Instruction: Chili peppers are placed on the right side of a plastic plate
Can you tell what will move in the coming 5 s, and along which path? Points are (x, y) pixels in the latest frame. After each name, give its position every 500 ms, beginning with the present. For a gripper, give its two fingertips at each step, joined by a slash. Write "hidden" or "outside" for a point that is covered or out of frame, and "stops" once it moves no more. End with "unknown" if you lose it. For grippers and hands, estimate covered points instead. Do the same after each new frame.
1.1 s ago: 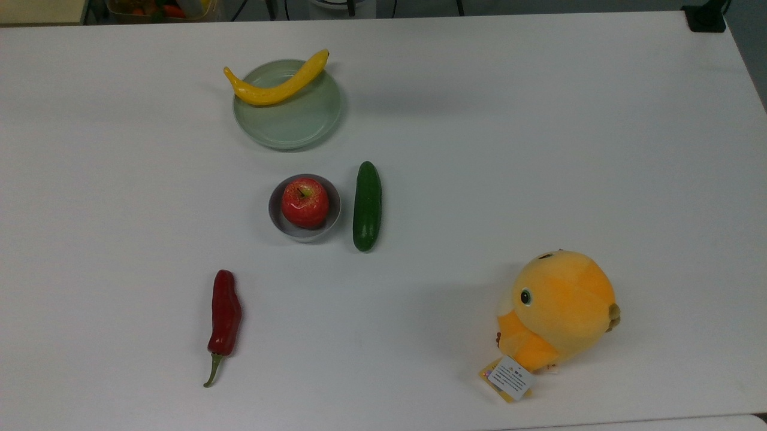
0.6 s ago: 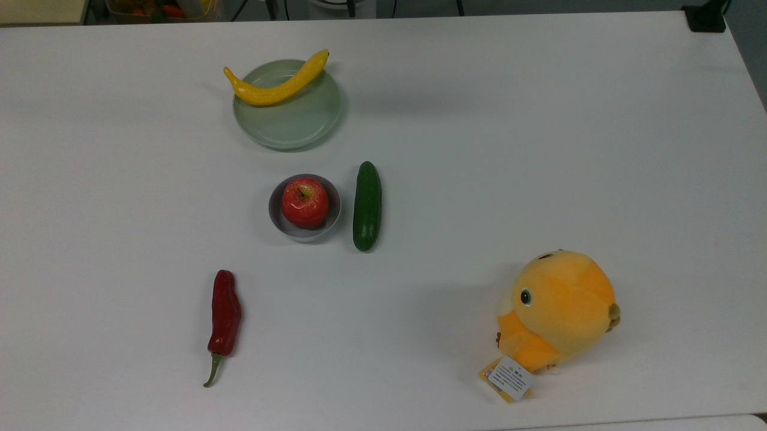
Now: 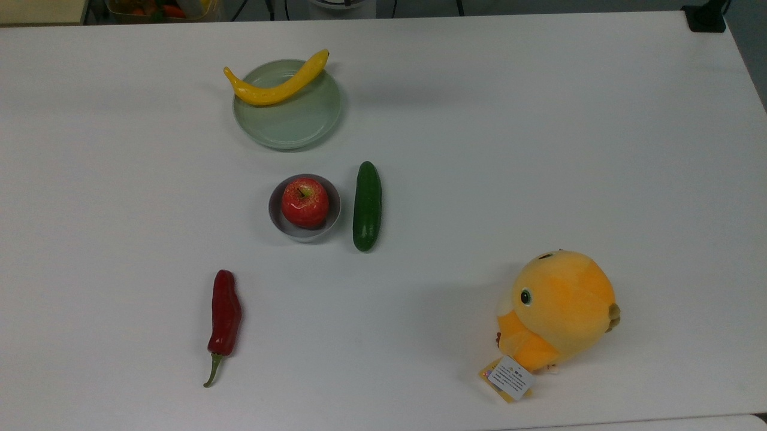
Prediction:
red chili pepper: (223, 321) (223, 321) (223, 321) (223, 321) (223, 321) (223, 321) (223, 321) (218, 321) (207, 313) (190, 251) (204, 182)
gripper: (275, 7)/(344, 2) (276, 9)/(345, 3) (233, 77)/(304, 78) (181, 178)/(254, 184) (185, 270)/(250, 279) (186, 306)/(246, 315) (197, 314)/(251, 321) (212, 321)/(238, 324) (197, 315)/(224, 318) (179, 246)/(209, 251) (195, 176)/(224, 181)

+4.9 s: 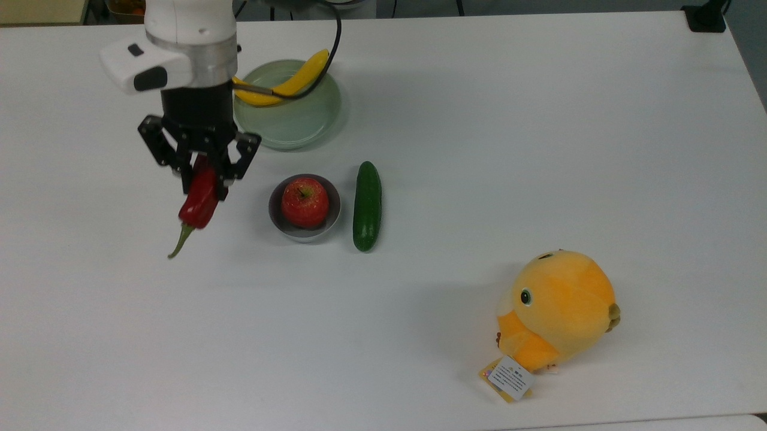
red chili pepper: (200, 195) (219, 126) (227, 84) (209, 77) (194, 88) (195, 100) (200, 104) stops
gripper: (189, 192)/(219, 198) (210, 116)/(238, 119) (220, 70)/(244, 68) (196, 65)/(219, 61) (178, 81)/(200, 78) (182, 98)/(204, 97) (190, 101)/(211, 99) (190, 100)/(225, 96) (157, 62)/(214, 63) outside outside

